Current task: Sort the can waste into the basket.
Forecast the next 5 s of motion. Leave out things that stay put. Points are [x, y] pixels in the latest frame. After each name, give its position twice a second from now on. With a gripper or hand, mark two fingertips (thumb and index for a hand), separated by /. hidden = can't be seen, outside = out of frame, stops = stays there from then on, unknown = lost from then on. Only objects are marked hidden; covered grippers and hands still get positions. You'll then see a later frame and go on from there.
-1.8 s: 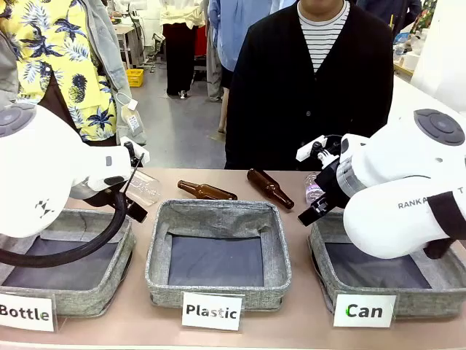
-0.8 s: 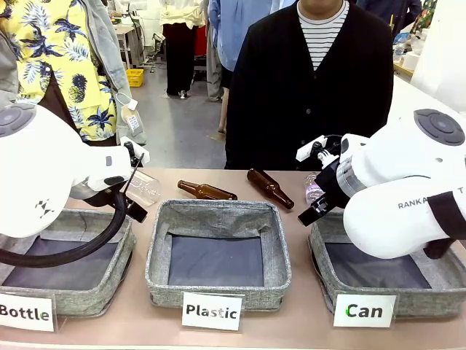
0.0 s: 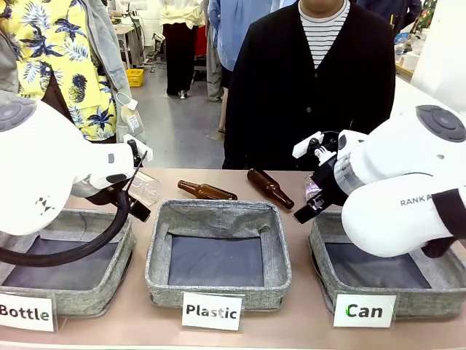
large clear plastic bottle: [131, 182] [131, 182] [131, 182] [131, 182] [131, 182] [131, 182] [133, 184] [138, 167] [174, 169] [208, 211] [210, 261]
person's hand: outside outside outside [237, 152]/[231, 157] [205, 125]/[197, 127] [162, 174]/[130, 176] [149, 179]/[124, 186] [157, 157]/[130, 164] [192, 156]/[182, 160] [228, 195]/[226, 209] [236, 198]/[243, 208]
robot's left gripper: [146, 218]/[121, 201] [144, 166]/[118, 152] outside outside outside stops
robot's right gripper: [318, 199]/[294, 217] [340, 164]/[316, 175] [462, 155]/[450, 139] outside outside outside outside/[459, 164] outside outside/[456, 164] outside/[431, 166] [442, 177]/[409, 181]

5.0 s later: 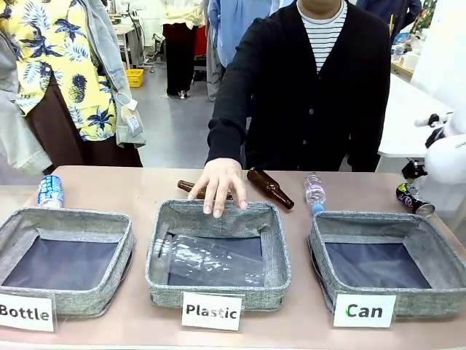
black soda can: [415, 200] [415, 200] [415, 200] [414, 200] [414, 201] [411, 201] [416, 196] [435, 185] [419, 197] [408, 215] [395, 244]
person's hand: [236, 198]/[243, 208] [248, 165]/[244, 175] outside outside outside outside outside [277, 156]/[273, 164] [319, 162]/[315, 175] [330, 176]/[329, 193] [325, 181]/[328, 197]
robot's right gripper: [442, 177]/[409, 181] [427, 188]/[395, 191] [421, 191]/[391, 194] [414, 197]/[385, 200] [403, 203]/[395, 204] [402, 202]/[398, 203] [410, 195]/[398, 197] [438, 173]/[426, 179] [402, 193]/[400, 204] [402, 220]/[409, 234] [403, 218]/[415, 241]

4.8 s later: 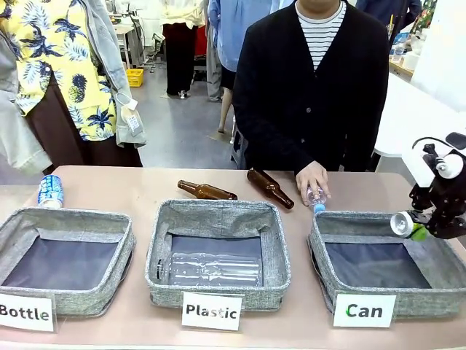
small plastic bottle with blue cap: [315, 192] [316, 189] [301, 164] [267, 198] [233, 233] [219, 247] stops
black soda can: [411, 222] [370, 277] [360, 259] stops
person's hand: [326, 181]/[329, 198] [324, 180]/[326, 195] [304, 152]/[304, 162] [275, 169]/[279, 179] [246, 186]/[254, 196] [253, 159]/[254, 168] [258, 149]/[254, 157] [247, 169]/[242, 179] [247, 169]/[242, 179] [247, 169]/[242, 179] [249, 163]/[245, 172]
robot's left gripper: outside outside outside outside outside outside outside outside outside [10, 152]/outside [21, 159]/outside
robot's right gripper: [404, 211]/[423, 245] [402, 213]/[419, 244] [404, 208]/[418, 234] [447, 185]/[461, 176] [443, 167]/[454, 132] [443, 170]/[453, 136] stops

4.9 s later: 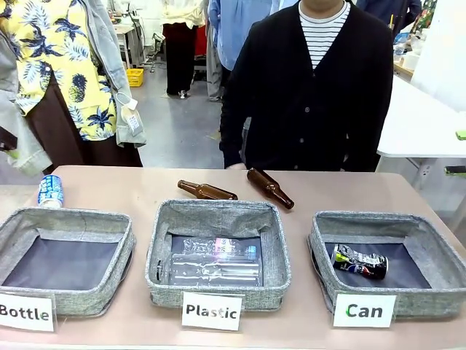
blue drink can: [50, 192] [50, 192] [50, 192] [50, 192] [34, 182] [18, 171] [9, 165] hidden hidden hidden [16, 148]
brown glass bottle: [208, 192] [208, 192] [208, 192] [208, 192] [192, 178] [175, 164] [144, 175] [92, 221] [80, 241] [69, 254] [61, 256]
person's hand: [247, 169]/[242, 179] [256, 140]/[255, 145] [232, 173]/[213, 177] [221, 189]/[213, 199] [203, 173]/[190, 184] [186, 156]/[168, 170] [157, 169]/[133, 178] [111, 225]/[76, 220] [108, 220]/[81, 218] [135, 199]/[117, 201] [207, 153]/[202, 159]
robot's left gripper: [12, 156]/outside [56, 172]/[22, 181] [63, 184]/[32, 194] [61, 190]/[41, 197] [61, 191]/[44, 197] [56, 185]/[39, 190] [9, 147]/outside outside outside outside outside

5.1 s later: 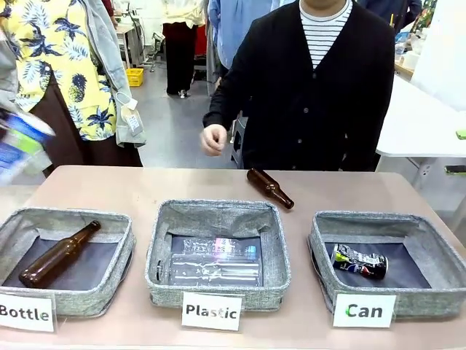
blue drink can: [16, 148] [130, 204] [172, 223] [221, 202] [360, 191] [411, 224] [411, 247] [418, 273] [419, 278] stops
brown glass bottle: [59, 256] [66, 258] [68, 259] [68, 259] [68, 259] hidden hidden hidden hidden [68, 259] [62, 258]
brown glass bottle: [269, 188] [269, 188] [269, 188] [269, 188] [269, 188] [269, 188] [269, 188] [270, 188] [255, 164] [193, 162] [151, 188]
person's hand: [221, 144]/[218, 151] outside outside outside [267, 154]/[263, 163] [278, 154]/[264, 170] [282, 178]/[270, 190] [279, 182]/[270, 196] [261, 158]/[249, 170] [205, 166]/[182, 172] [178, 175]/[155, 179]
robot's left gripper: [33, 149]/[38, 142] [182, 223]/[180, 210] [197, 230]/[194, 217] [232, 208]/[229, 191] [379, 206]/[380, 186] [442, 244]/[444, 226] [433, 235]/[436, 213] [430, 238]/[434, 207] [427, 233]/[430, 203] [425, 149]/[411, 125] [335, 141]/[316, 128]
robot's right gripper: [444, 171]/[455, 137] [444, 171]/[455, 137] [445, 171]/[455, 137] [458, 183]/[463, 148] outside outside outside outside outside [463, 181]/outside [430, 188]/[431, 160]

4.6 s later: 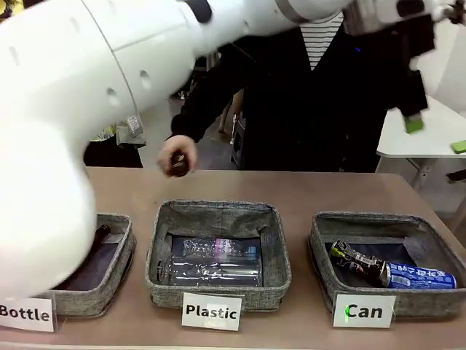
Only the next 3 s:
brown glass bottle: [68, 259] [60, 258] [52, 257] [44, 256] [51, 258] [56, 259] [60, 258]
brown glass bottle: [178, 163] [144, 194] [110, 226] [76, 257] [83, 257] [90, 257] [97, 257]
person's hand: [192, 169]/[167, 174] [175, 176]/[152, 180] [158, 183]/[137, 187] [141, 190]/[122, 194] [212, 157]/[204, 162] [256, 137]/[253, 142] outside
robot's left gripper: [414, 131]/[397, 109] [318, 155]/[299, 145] [254, 184]/[239, 170] [245, 224]/[242, 190] [219, 195]/[215, 165] [119, 166]/[111, 167] [93, 131]/[91, 161]
robot's right gripper: [447, 180]/[451, 150] [431, 189]/[431, 162] [427, 191]/[428, 163] [427, 196]/[427, 169] [419, 196]/[420, 168] [349, 184]/[352, 143] [345, 187]/[346, 146]

